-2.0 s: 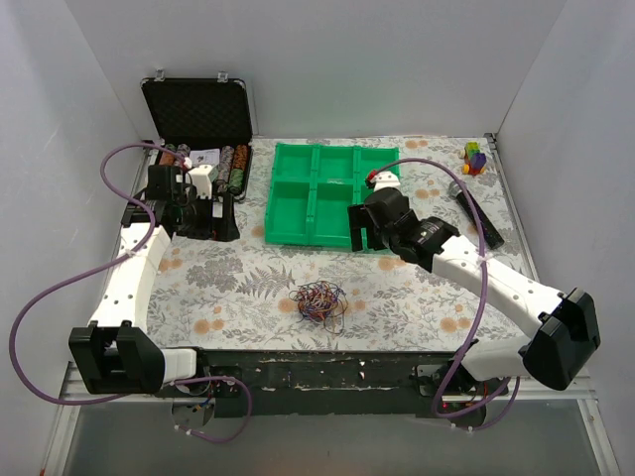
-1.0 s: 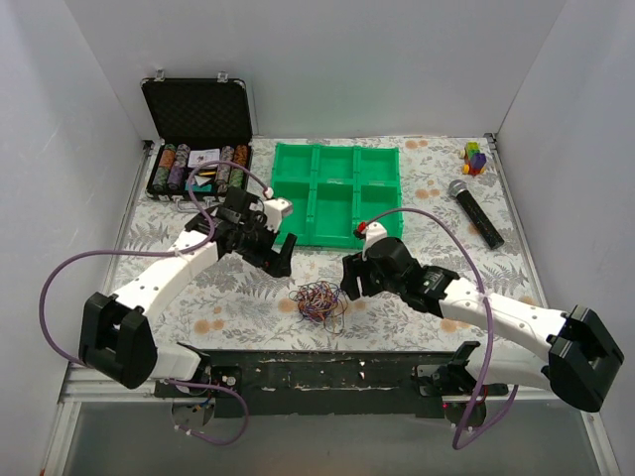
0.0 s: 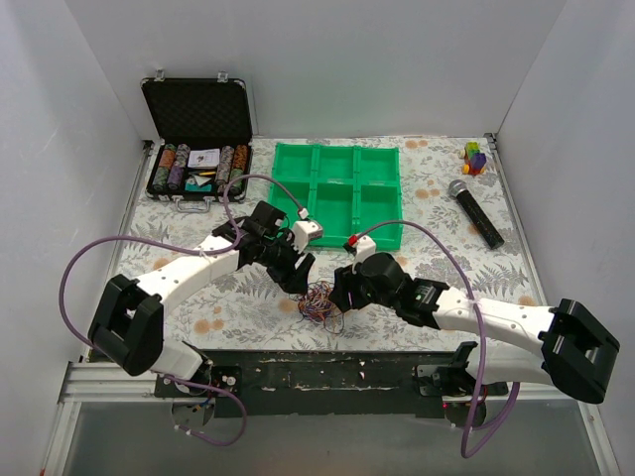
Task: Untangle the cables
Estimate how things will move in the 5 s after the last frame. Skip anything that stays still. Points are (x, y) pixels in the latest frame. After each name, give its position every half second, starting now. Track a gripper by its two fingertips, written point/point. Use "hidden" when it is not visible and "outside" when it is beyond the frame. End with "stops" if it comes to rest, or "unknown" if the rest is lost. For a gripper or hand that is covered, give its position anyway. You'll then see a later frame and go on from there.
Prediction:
tangle of coloured wires: (319, 303) (319, 303) (319, 303) (317, 302) (303, 295) (300, 295) (301, 295) (300, 295) (299, 295) (304, 300) (312, 307)
black wire: (319, 300) (319, 300) (319, 300) (317, 299) (306, 294) (302, 294) (303, 294) (302, 294) (300, 292) (310, 297) (319, 304)
blue wire: (321, 301) (321, 301) (321, 301) (318, 300) (303, 293) (303, 295) (303, 296) (303, 296) (301, 296) (305, 300) (312, 309)
orange wire: (316, 302) (316, 302) (316, 302) (313, 301) (297, 295) (292, 295) (294, 295) (291, 296) (289, 296) (297, 296) (306, 302)
robot's left gripper: (296, 278)/(307, 292) (291, 284)/(300, 297) (292, 291)/(297, 300) (293, 286)/(294, 287) (288, 262)/(289, 263) (286, 265)/(287, 267) (288, 264)/(289, 265) (288, 261)/(289, 263) (277, 237)/(278, 239) (267, 180)/(269, 181) (256, 172)/(259, 174)
robot's right gripper: (329, 296)/(345, 288) (328, 297)/(342, 289) (328, 300)/(342, 292) (327, 302)/(341, 294) (333, 307)/(338, 304) (326, 293)/(346, 281) (298, 291)/(315, 276) (283, 281)/(288, 277) (286, 285)/(286, 285) (306, 291)/(306, 291) (327, 313)/(333, 310)

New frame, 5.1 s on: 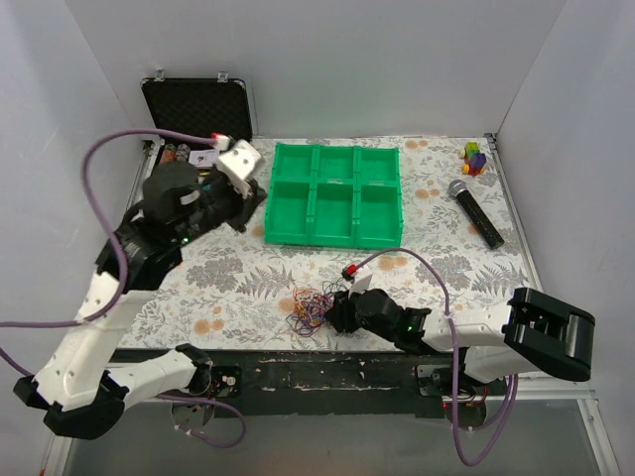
tangle of coloured wires: (314, 308) (314, 310) (315, 310) (316, 311) (316, 312) (320, 310) (330, 304) (334, 297) stops
black wire: (320, 304) (321, 306) (322, 307) (323, 308) (324, 310) (327, 306) (333, 296) (334, 284) (336, 267) (339, 247) (341, 234)
blue wire: (313, 310) (313, 311) (314, 312) (315, 313) (315, 314) (320, 311) (330, 304) (334, 295) stops
orange wire: (308, 302) (308, 304) (309, 304) (310, 306) (310, 309) (317, 308) (327, 304) (331, 299) stops
robot's left gripper: (265, 191)/(268, 194) (296, 247)/(301, 253) (304, 266)/(309, 275) (314, 278)/(321, 296) (316, 282)/(322, 299) (317, 290)/(323, 313) (315, 271)/(324, 296) (314, 274)/(324, 303) (317, 267)/(329, 298) (326, 281)/(327, 282) (313, 287)/(314, 290)
robot's right gripper: (325, 313)/(334, 308) (329, 305)/(350, 293) (340, 301)/(352, 296) (345, 297)/(348, 296) (342, 306)/(349, 302) (347, 297)/(347, 297) (343, 277)/(343, 277) (336, 256)/(336, 256) (334, 237)/(334, 237) (338, 225)/(338, 225) (357, 196)/(357, 196)

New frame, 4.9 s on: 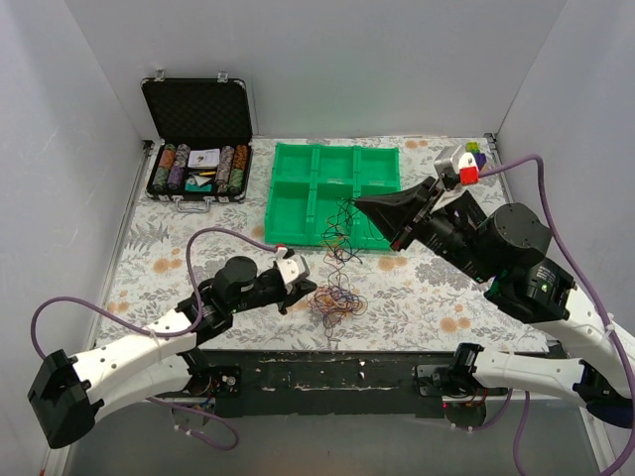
tangle of coloured wires: (336, 299) (336, 301) (336, 301) (336, 301) (333, 306) (330, 310) stops
black wire: (342, 233) (336, 236) (338, 238) (335, 232) (347, 204) (359, 175) (318, 186) (304, 195) (291, 205) stops
blue wire: (336, 296) (336, 298) (336, 298) (336, 298) (335, 302) (333, 306) stops
orange wire: (334, 299) (334, 301) (334, 301) (334, 301) (329, 306) (323, 310) (320, 305) stops
robot's left gripper: (317, 286)/(317, 288) (309, 258)/(324, 284) (335, 271)/(336, 275) (331, 277)/(331, 279) (307, 305)/(307, 307) (297, 315)/(297, 317) (303, 296)/(303, 298) (296, 302)/(297, 304) stops
robot's right gripper: (357, 198)/(357, 198) (349, 202)/(349, 202) (345, 206)/(345, 206) (346, 199)/(346, 199) (369, 175)/(369, 175) (389, 139)/(389, 139) (323, 160)/(323, 160) (299, 169)/(299, 169) (284, 181)/(284, 181) (285, 187)/(298, 180) (306, 204)/(314, 201)

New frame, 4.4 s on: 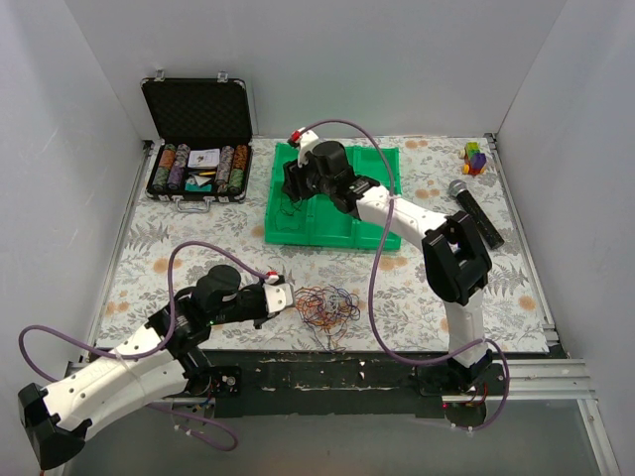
blue wire: (330, 307) (330, 307) (330, 307) (330, 307) (330, 307) (330, 307) (328, 306) (328, 307) (326, 308) (323, 305) (315, 274)
orange wire: (317, 306) (318, 305) (318, 304) (319, 306) (319, 307) (319, 307) (319, 303) (319, 307) (317, 312) (314, 310) (315, 291)
robot's left gripper: (296, 303)/(296, 305) (296, 303)/(296, 305) (297, 299)/(297, 301) (298, 298)/(299, 300) (295, 302)/(296, 304) (298, 297)/(299, 299) (299, 292)/(301, 300) (295, 265)/(304, 295) (308, 293)/(308, 297) (307, 290)/(307, 292) (305, 236)/(306, 238)
robot's right gripper: (283, 188)/(296, 180) (306, 203)/(314, 199) (306, 221)/(311, 218) (310, 233)/(327, 226) (331, 266)/(343, 254) (321, 296)/(326, 285) (318, 294)/(318, 294) (319, 298)/(319, 298) (317, 304)/(317, 304) (319, 305)/(319, 305) (315, 309)/(327, 285)

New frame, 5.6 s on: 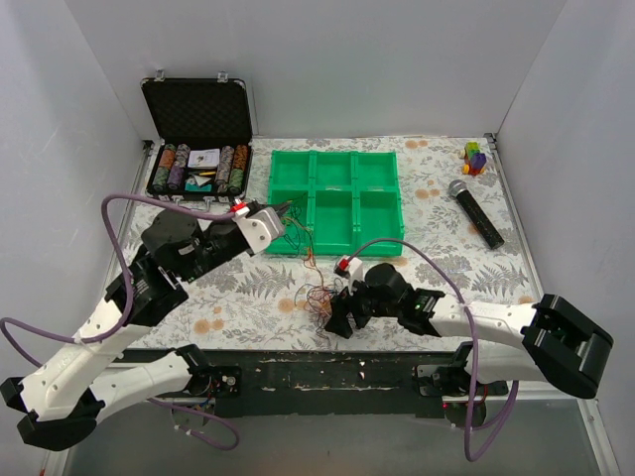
blue wire: (298, 233) (289, 195) (268, 127) (278, 111) (334, 198) (334, 215) (338, 213) (335, 196) (334, 206) (334, 223) (334, 225)
orange wire: (312, 270) (301, 243) (291, 239) (288, 311) (270, 311) stops
robot's left gripper: (289, 204)/(290, 206) (275, 156)/(277, 158) (234, 76)/(238, 78) (224, 48)/(227, 50) (318, 166)/(319, 168) (324, 183)/(325, 185) (333, 181)/(334, 183) (326, 153)/(328, 154) (328, 185)/(329, 186) (331, 192)/(340, 210) (309, 185)/(323, 215)
robot's right gripper: (325, 326)/(339, 309) (327, 326)/(338, 314) (326, 323)/(337, 314) (328, 324)/(338, 315) (340, 317)/(349, 310) (349, 310)/(358, 303) (348, 307)/(357, 301) (349, 306)/(359, 301) (350, 302)/(359, 297) (350, 291)/(361, 286) (363, 263)/(375, 260)

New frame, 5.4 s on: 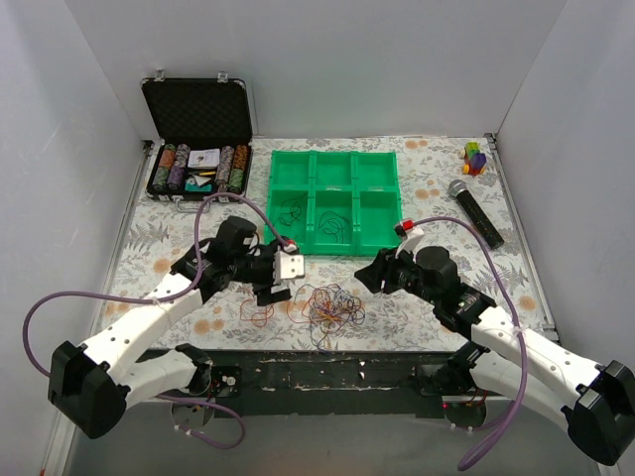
orange wire: (270, 311) (270, 311) (270, 311) (272, 311) (274, 311) (285, 296) (296, 282) (297, 242) (293, 208) (290, 168) (289, 146)
robot's left gripper: (291, 263)/(292, 296) (283, 295)/(278, 325) (289, 300)/(282, 320) (294, 307)/(289, 316) (289, 314)/(287, 317) (296, 290)/(296, 291) (293, 256)/(293, 258) (288, 218)/(289, 220) (281, 173)/(282, 174) (274, 113)/(276, 115) (265, 34)/(267, 35)
robot's right gripper: (356, 272)/(367, 268) (348, 280)/(359, 274) (348, 279)/(359, 274) (349, 278)/(360, 272) (348, 279)/(359, 274) (344, 280)/(355, 274) (322, 292)/(339, 282) (319, 313)/(335, 302) (323, 318)/(337, 310) (324, 318)/(336, 311) (321, 316)/(331, 311)

